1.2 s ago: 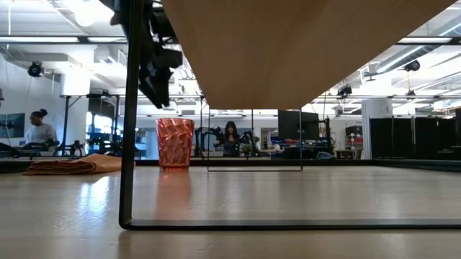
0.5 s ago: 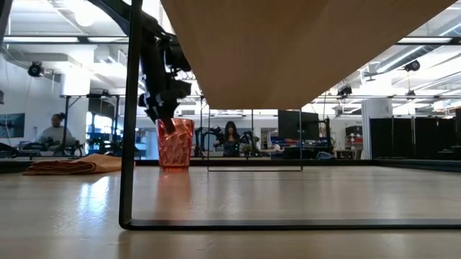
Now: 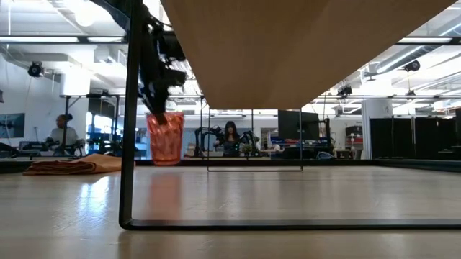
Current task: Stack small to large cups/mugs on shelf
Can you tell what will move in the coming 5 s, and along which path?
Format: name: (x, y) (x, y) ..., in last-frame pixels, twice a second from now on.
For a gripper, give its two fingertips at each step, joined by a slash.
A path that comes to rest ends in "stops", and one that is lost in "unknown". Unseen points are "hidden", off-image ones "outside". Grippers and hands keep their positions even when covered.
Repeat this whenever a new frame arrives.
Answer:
red translucent textured cup: (166, 138) (127, 49) hidden hidden hidden hidden hidden hidden hidden hidden hidden
robot's left gripper: (163, 118)/(163, 118) (129, 50)/(129, 50) outside outside outside outside outside outside outside outside outside
robot's right gripper: outside/(332, 2) outside/(341, 10) outside/(348, 7) outside outside outside outside/(351, 4) outside outside outside outside

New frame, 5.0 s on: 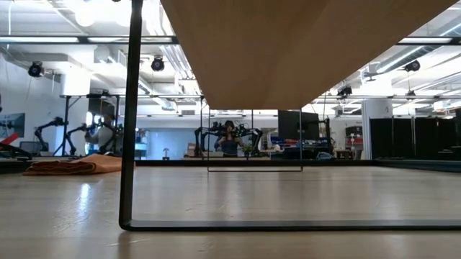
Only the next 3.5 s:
robot's left gripper: outside outside (109, 47)/(104, 37) (112, 75)/(109, 66) (114, 86)/(111, 77) stops
robot's right gripper: outside outside outside/(369, 0) (363, 32)/(356, 50) (362, 40)/(356, 57) stops

